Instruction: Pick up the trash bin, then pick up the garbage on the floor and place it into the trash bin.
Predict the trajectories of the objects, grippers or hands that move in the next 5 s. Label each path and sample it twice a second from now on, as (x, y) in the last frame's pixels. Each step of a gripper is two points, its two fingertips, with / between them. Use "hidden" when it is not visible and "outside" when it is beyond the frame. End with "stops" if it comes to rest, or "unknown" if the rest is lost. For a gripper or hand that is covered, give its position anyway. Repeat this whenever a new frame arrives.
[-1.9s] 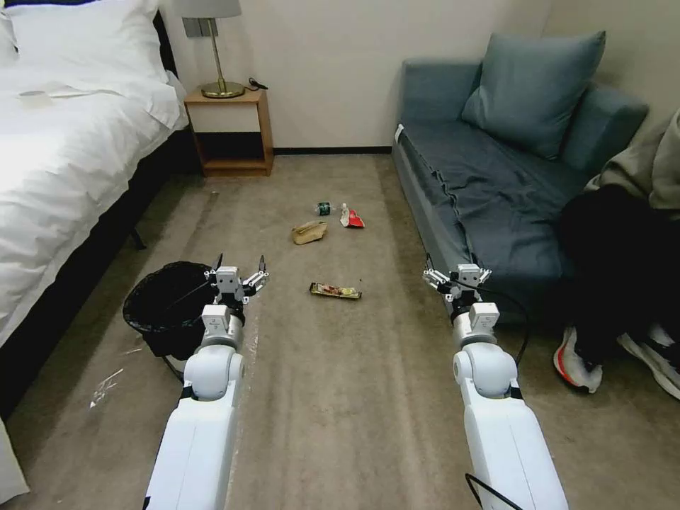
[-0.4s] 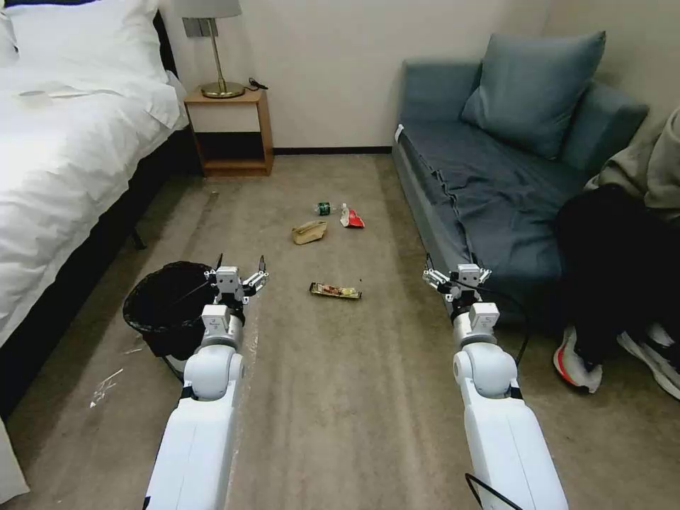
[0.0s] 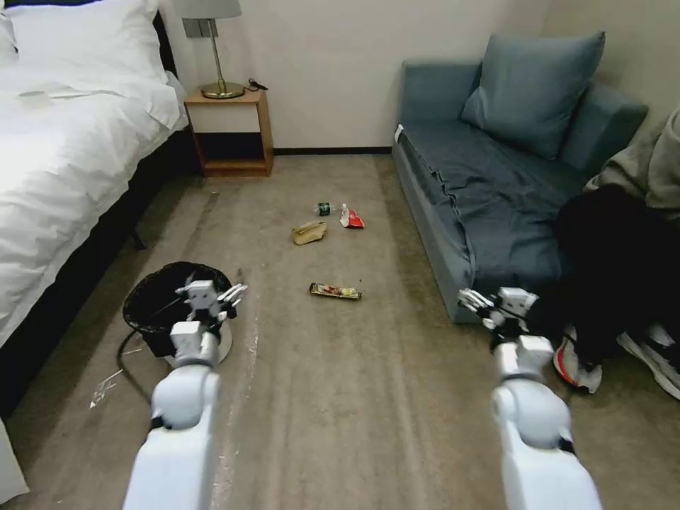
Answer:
robot's left gripper: (190, 278)/(236, 276) (135, 302)/(190, 297) (92, 330)/(147, 311) (90, 338)/(133, 308) (104, 342)/(140, 312) (118, 341)/(150, 312) (131, 338)/(152, 319) (133, 335)/(139, 331) (131, 335)/(132, 333) (116, 331)/(117, 329) (105, 330)/(107, 329)
robot's right gripper: (521, 278)/(471, 275) (562, 292)/(502, 290) (539, 293)/(482, 295) (539, 297)/(482, 299) (522, 300)/(468, 304) (511, 299)/(457, 307) (505, 304)/(452, 313) (501, 306)/(448, 315) (500, 302)/(447, 311) (507, 299)/(453, 305) (507, 296)/(454, 299)

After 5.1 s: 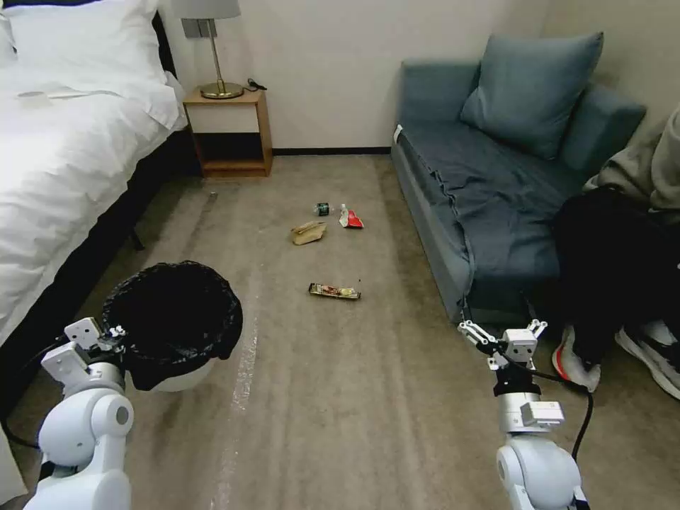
white trash bin with black liner: (172, 325) (171, 331) (168, 337) (166, 347) (169, 346) (169, 343) (171, 346) (170, 345) stops
yellow snack wrapper: (336, 291) (336, 291) (336, 291) (336, 291) (336, 291) (336, 291) (337, 299) (336, 306) (337, 317) (337, 330) (337, 344)
crumpled brown paper bag: (309, 233) (309, 233) (309, 233) (309, 233) (309, 233) (309, 233) (310, 237) (309, 243) (309, 250) (308, 258) (308, 268)
robot's left gripper: (111, 326)/(113, 324) (110, 317)/(113, 316) (102, 334)/(105, 333) (104, 344)/(106, 343) (105, 340)/(107, 339) (105, 341)/(108, 340) (108, 343)/(110, 342) (106, 342)/(109, 341) stops
robot's right gripper: (517, 296)/(462, 298) (524, 301)/(468, 302) (527, 300)/(471, 301) (524, 299)/(468, 302) (522, 301)/(466, 305) (518, 303)/(463, 307) (519, 306)/(464, 310) stops

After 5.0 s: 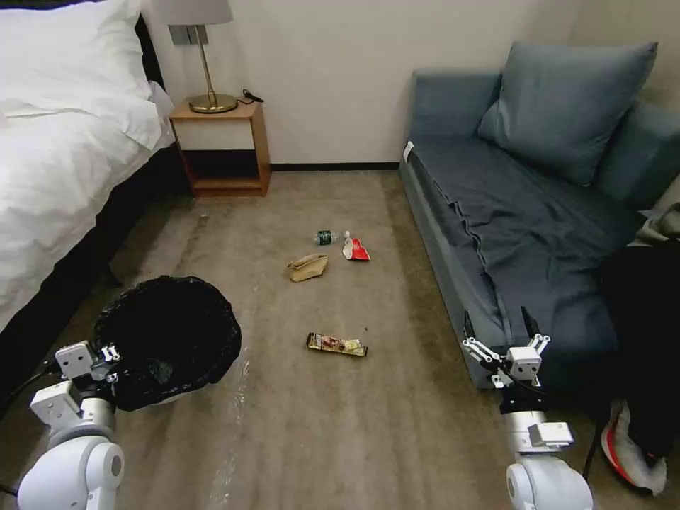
white trash bin with black liner: (168, 341) (165, 338) (156, 339) (153, 339) (151, 339) (154, 340) (158, 341) (165, 341) (172, 345) stops
yellow snack wrapper: (337, 344) (337, 366) (336, 384) (336, 410) (336, 436) (336, 455) stops
crumpled brown paper bag: (308, 268) (306, 281) (304, 291) (302, 306) (300, 322) (299, 333) stops
robot's left gripper: (104, 338)/(106, 337) (100, 335)/(103, 335) (89, 337)/(92, 336) (83, 338)/(86, 337) (83, 337)/(86, 336) (86, 337)/(89, 336) (94, 338)/(97, 337) (101, 338)/(104, 337) (111, 343)/(114, 342) (110, 340)/(112, 339) (103, 341)/(106, 340)
robot's right gripper: (521, 310)/(466, 313) (521, 309)/(465, 312) (520, 309)/(465, 313) (519, 309)/(464, 314) (518, 309)/(463, 314) (515, 303)/(459, 310) (442, 301)/(402, 331) (384, 342)/(369, 385) (341, 379)/(335, 422) (317, 415)/(313, 458) (302, 431)/(299, 476)

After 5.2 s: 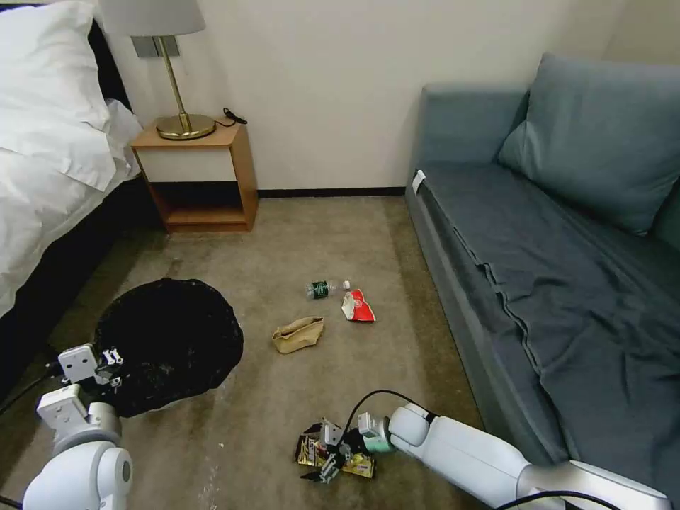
white trash bin with black liner: (169, 345) (168, 345) (169, 344) (169, 344) (171, 344) (174, 343) (177, 341) (180, 339) stops
yellow snack wrapper: (336, 457) (336, 457) (332, 452) (330, 443) (320, 398) (295, 310) (238, 267) (181, 282) (175, 311) (183, 341) (185, 342)
robot's left gripper: (102, 341)/(105, 341) (101, 342)/(104, 341) (100, 342)/(102, 341) (102, 341)/(105, 340) (105, 342)/(108, 341) (113, 341)/(115, 341) (115, 336)/(118, 335) (115, 335)/(118, 334) (121, 337)/(124, 336) (119, 338)/(121, 337) (120, 328)/(123, 327)
robot's right gripper: (308, 434)/(305, 478) (314, 443)/(313, 486) (313, 455)/(313, 474) (311, 454)/(311, 455) (301, 399)/(300, 400) (275, 284)/(275, 284) (204, 251)/(204, 251) (162, 261)/(162, 261) (159, 305)/(155, 308) (181, 280)/(154, 302) (330, 228)/(287, 243)

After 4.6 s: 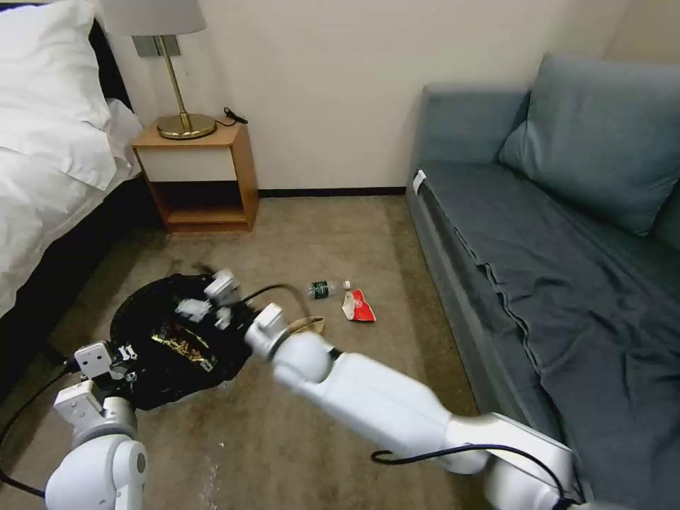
crumpled brown paper bag: (299, 335) (299, 335) (299, 335) (299, 335) (299, 335) (298, 340) (297, 351) (295, 369) (292, 392) (290, 418) (288, 444)
robot's right gripper: (204, 262)/(172, 285) (356, 244)/(314, 257) (405, 279)/(363, 289) (419, 284)/(376, 292) (415, 286)/(373, 294) (411, 288)/(370, 297) (412, 289)/(371, 298) (407, 294)/(366, 304) (406, 298)/(365, 308) (403, 298)/(362, 309) (403, 302)/(363, 313)

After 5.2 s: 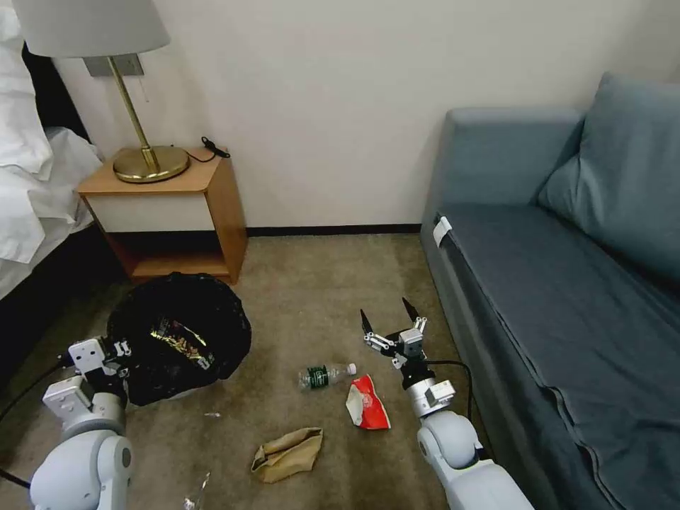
crumpled brown paper bag: (288, 455) (288, 455) (288, 455) (288, 455) (288, 455) (288, 455) (288, 452) (289, 448) (290, 417) (292, 346) (294, 288)
robot's right gripper: (402, 300)/(362, 313) (379, 297)/(349, 327) (340, 338)/(328, 378) (308, 403)/(309, 447) (294, 425)/(299, 471) (300, 426)/(305, 469) (301, 434)/(303, 456) (304, 446)/(304, 446) (306, 434)/(306, 434) (305, 344)/(305, 345) (295, 255)/(295, 255)

